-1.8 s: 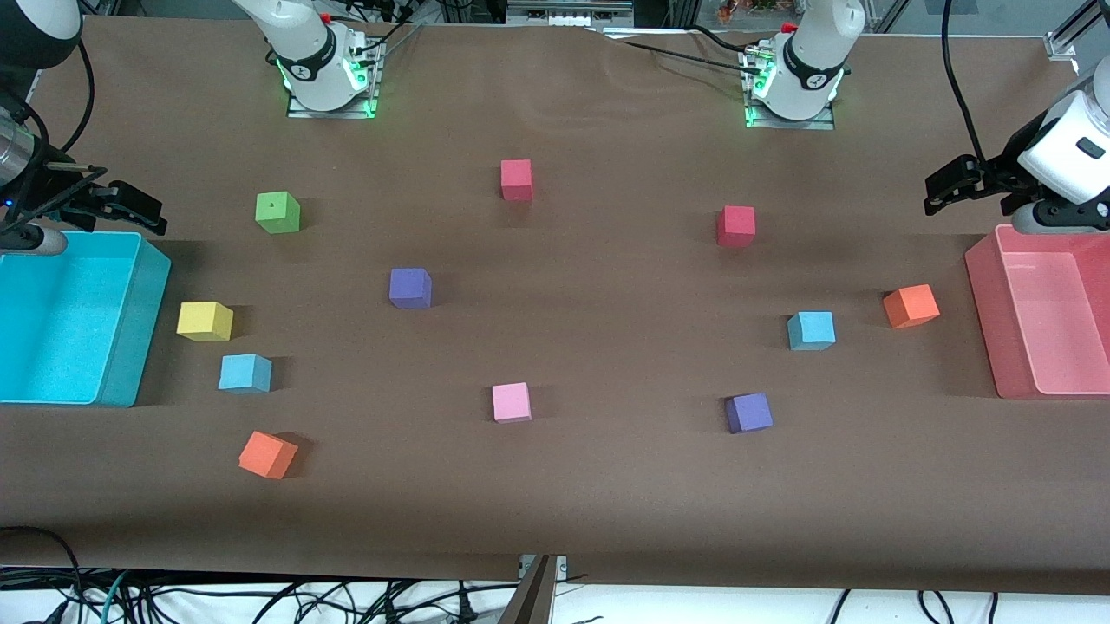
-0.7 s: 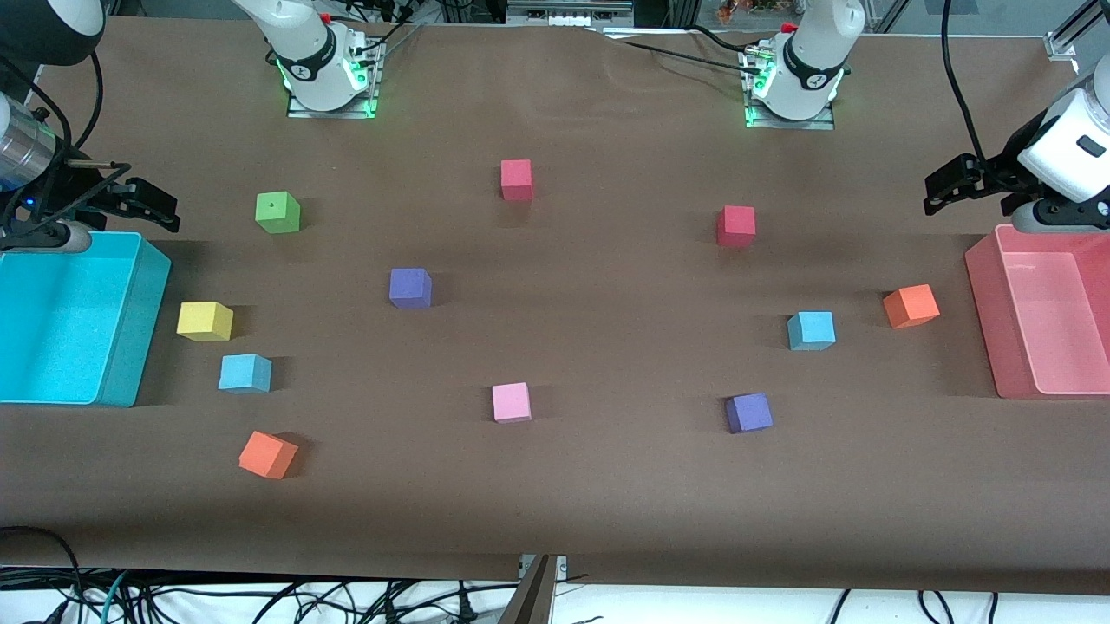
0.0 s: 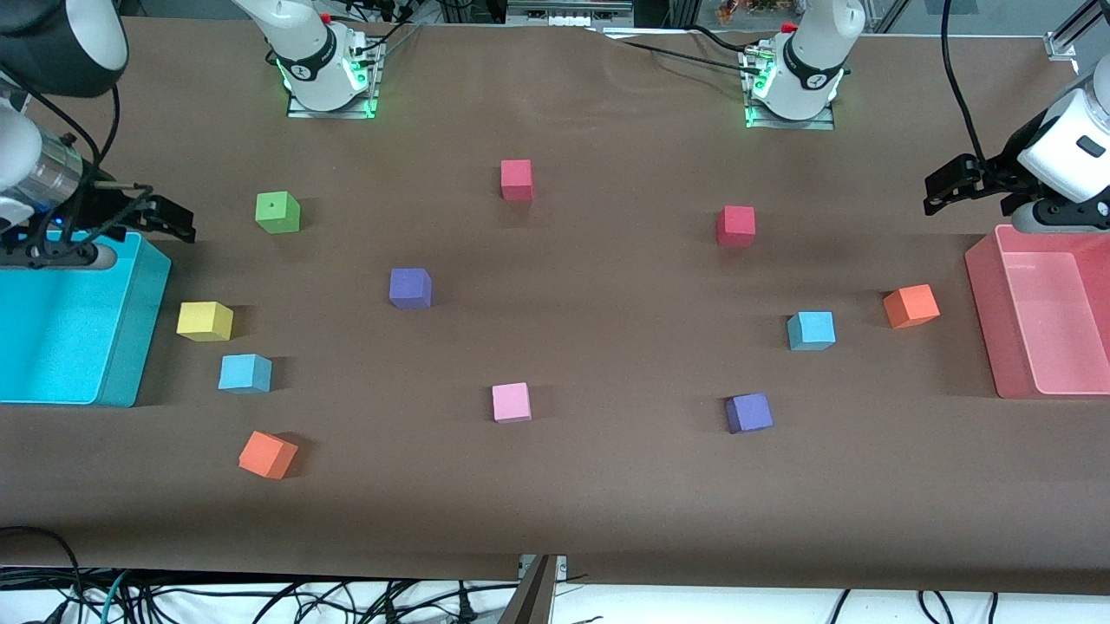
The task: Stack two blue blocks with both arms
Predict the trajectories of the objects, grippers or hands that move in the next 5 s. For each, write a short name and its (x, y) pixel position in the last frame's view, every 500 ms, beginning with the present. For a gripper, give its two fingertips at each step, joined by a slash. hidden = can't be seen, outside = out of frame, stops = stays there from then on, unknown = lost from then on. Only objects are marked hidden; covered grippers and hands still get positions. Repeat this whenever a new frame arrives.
light blue block: (245, 373) (245, 373) (245, 373) (245, 373) (238, 371) (243, 354) (322, 325) (425, 310) (497, 303) (525, 300) (525, 300)
robot's left gripper: (929, 208)/(1000, 208) (929, 209)/(1000, 208) (928, 209)/(999, 209) (928, 210)/(999, 209) (928, 210)/(999, 209) (929, 210)/(1000, 210) (929, 211)/(1000, 210) (928, 217)/(998, 216) (925, 223)/(996, 223) (912, 234)/(979, 234) (874, 283)/(933, 283)
robot's right gripper: (126, 236)/(189, 237) (167, 314)/(222, 315) (202, 364)/(251, 362) (212, 379)/(259, 377) (228, 377)/(257, 375) (215, 360)/(247, 358) (300, 329)/(332, 330) (455, 303)/(486, 307) (509, 305)/(537, 303) (504, 303)/(545, 301) (498, 298)/(548, 293)

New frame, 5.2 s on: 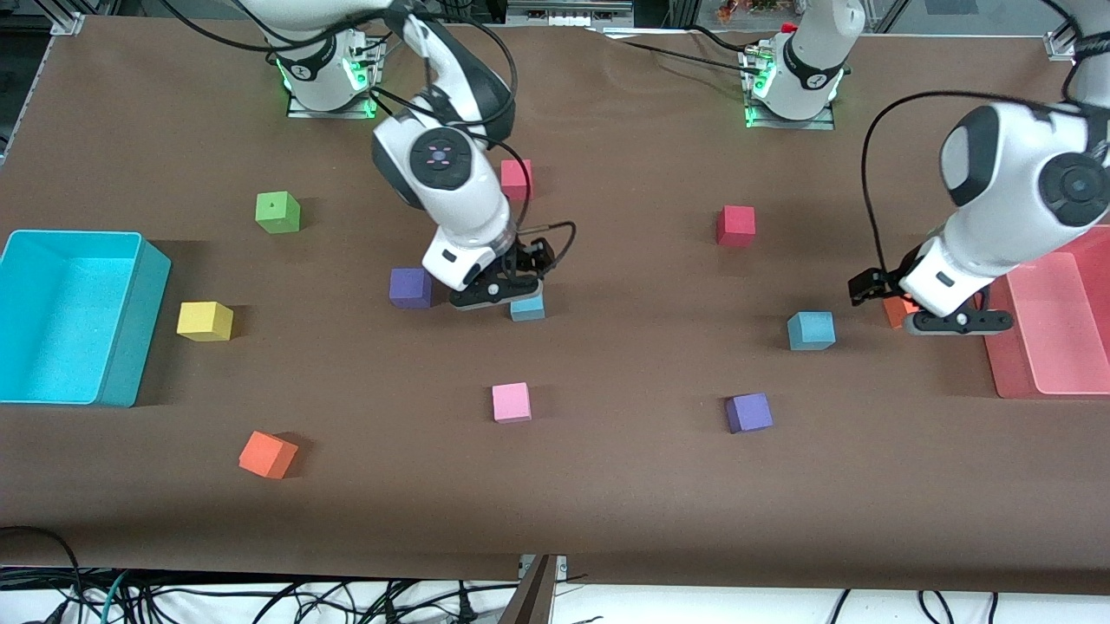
light blue block: (810, 329) (810, 329) (810, 329) (810, 329) (805, 334) (712, 314) (616, 293) (541, 281) hidden hidden hidden
robot's left gripper: (856, 299)/(912, 298) (830, 322)/(881, 321) (801, 331)/(847, 330) (790, 330)/(832, 331) (794, 333)/(823, 334) (718, 318)/(748, 319) (598, 296)/(627, 293) (530, 276)/(557, 271) (524, 293)/(551, 287) stops
robot's right gripper: (487, 286)/(539, 277) (484, 279)/(525, 252) (485, 282)/(518, 251) (495, 286)/(523, 252) (500, 289)/(527, 255) (490, 304)/(518, 270) stops

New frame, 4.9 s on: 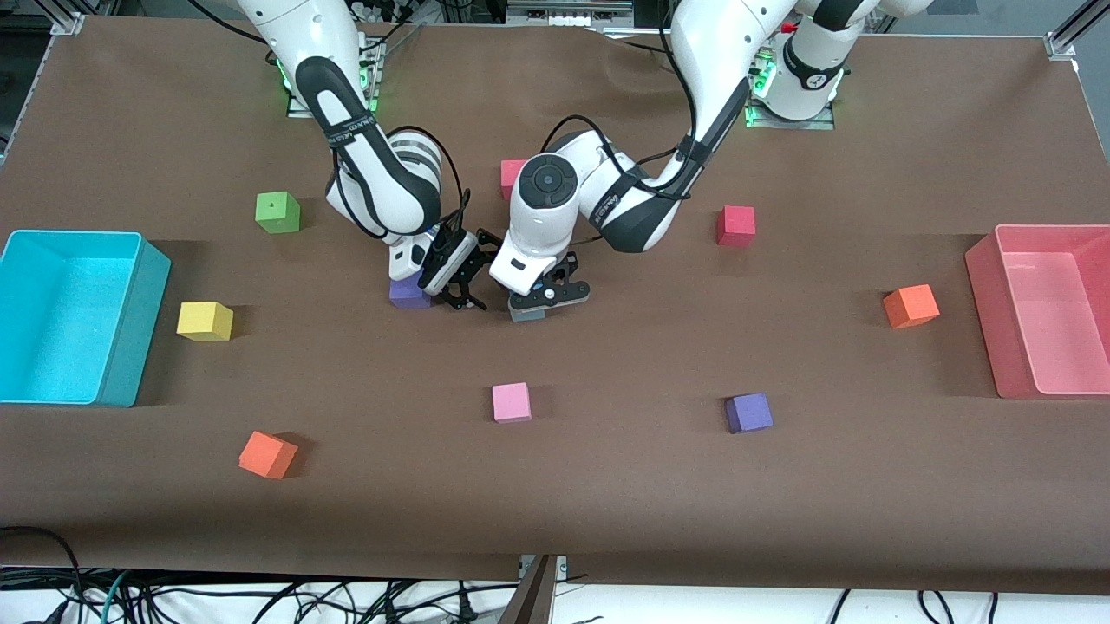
robot's left gripper: (518, 286)/(544, 282) (515, 286)/(543, 280) (507, 291)/(554, 282) (532, 305)/(582, 292) (675, 289)/(731, 277) (800, 243)/(862, 234) (855, 221)/(921, 214) (887, 199)/(954, 193) (912, 199)/(983, 195) (912, 198)/(983, 194) unknown
robot's right gripper: (487, 305)/(514, 271) (489, 304)/(516, 268) (488, 298)/(514, 263) (489, 298)/(515, 262) (485, 280)/(513, 246) (485, 266)/(511, 231) (461, 258)/(485, 220) (358, 242)/(391, 204) (220, 249)/(283, 234) (107, 240)/(176, 236) unknown

